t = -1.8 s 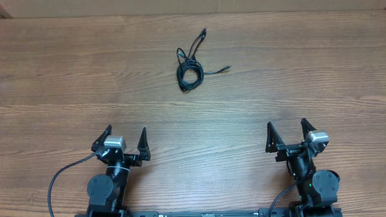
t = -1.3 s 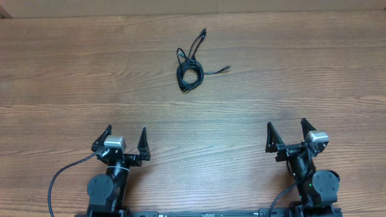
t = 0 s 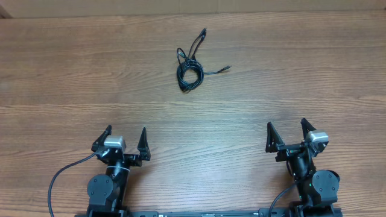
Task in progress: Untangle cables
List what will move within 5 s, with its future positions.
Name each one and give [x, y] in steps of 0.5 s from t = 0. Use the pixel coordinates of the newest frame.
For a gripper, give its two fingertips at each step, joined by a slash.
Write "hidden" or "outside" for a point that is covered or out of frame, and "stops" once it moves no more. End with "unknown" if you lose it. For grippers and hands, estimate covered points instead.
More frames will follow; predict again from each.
robot's left gripper: [112, 127]/[143, 128] [112, 127]/[143, 128] [112, 127]/[143, 128] [112, 127]/[143, 128] [112, 127]/[143, 128] [112, 127]/[143, 128] [117, 131]/[149, 137] [108, 132]/[148, 152] [131, 113]/[162, 127] [146, 119]/[171, 110] [164, 113]/[164, 112]

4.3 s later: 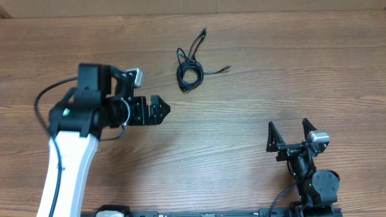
robot's left gripper: [141, 109]/[168, 108] [162, 122]/[162, 122] [165, 100]/[177, 96] [168, 86]/[177, 84] [172, 94]/[172, 94] [171, 95]/[171, 95] [171, 95]/[171, 95] [170, 95]/[172, 94] [170, 94]/[172, 94] [166, 94]/[170, 93] [165, 94]/[170, 92]
robot's right gripper: [273, 122]/[303, 120] [273, 122]/[303, 120] [273, 122]/[303, 120] [273, 122]/[303, 120] [269, 124]/[298, 120] [277, 123]/[308, 116] [274, 95]/[307, 96] [245, 91]/[269, 99] [236, 90]/[236, 90] [208, 86]/[217, 91] [197, 78]/[207, 84]

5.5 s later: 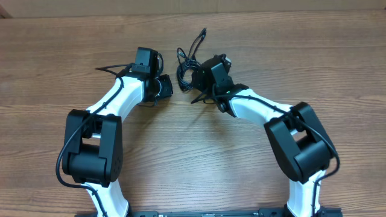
black tangled cable bundle: [193, 68] [194, 71] [189, 82] [183, 92] [181, 97] [182, 97] stops
robot's left gripper: [164, 93]/[171, 91] [164, 93]/[170, 91] [164, 93]/[170, 91] [162, 94]/[168, 92] [163, 93]/[168, 91] [161, 94]/[170, 91] [153, 96]/[174, 90] [145, 99]/[169, 91] [141, 90]/[166, 82] [151, 90]/[154, 90] [153, 92]/[153, 92]
robot's right gripper: [196, 75]/[205, 81] [202, 84]/[203, 85] [197, 97]/[197, 98] [183, 112]/[184, 112] [176, 112]/[182, 115] [173, 111]/[187, 116] [183, 101]/[207, 110] stops

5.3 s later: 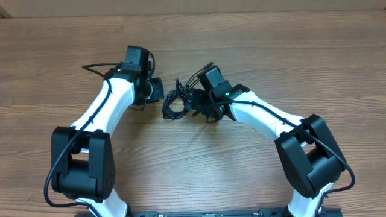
black tangled cable bundle: [184, 97] [185, 97] [185, 97] [186, 97] [187, 97] [188, 98] [189, 101] [195, 105] [201, 109] [205, 112] [205, 112]
robot's left gripper: [155, 96]/[157, 96] [163, 97]/[168, 97] [165, 100]/[169, 99] [165, 102]/[170, 101] [172, 103]/[172, 103] [171, 103]/[171, 103] [174, 102]/[174, 102] [181, 104]/[181, 104] [192, 108]/[192, 108] stops
robot's right gripper: [187, 102]/[206, 110] [201, 118]/[202, 119] [194, 119]/[197, 121] [195, 118]/[199, 119] [195, 118]/[199, 119] [218, 113]/[218, 113] [218, 113]/[218, 113] [218, 100]/[224, 108] [211, 97]/[216, 105] [203, 91]/[210, 101] [207, 89]/[223, 104]

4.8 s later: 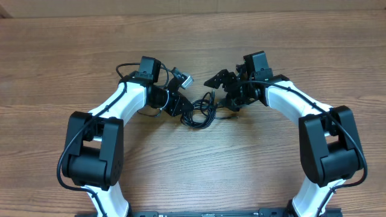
robot's right gripper: [207, 85]/[218, 101] [210, 94]/[223, 104] [207, 94]/[215, 100] [201, 99]/[206, 102] [204, 103]/[204, 103] [199, 93]/[199, 93] [198, 88]/[198, 88] [226, 97]/[226, 97] [241, 96]/[243, 97] [241, 92]/[247, 95] [245, 92]/[252, 96]

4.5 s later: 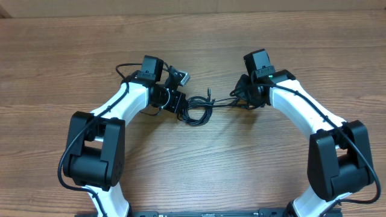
robot's right gripper: [241, 92]/[247, 95] [245, 92]/[252, 96] [260, 98]/[260, 98] [259, 86]/[259, 86] [247, 81]/[261, 88] [242, 79]/[264, 91] [233, 86]/[255, 98] [231, 89]/[253, 100] [228, 90]/[252, 98] [220, 81]/[249, 86] [194, 99]/[216, 95]

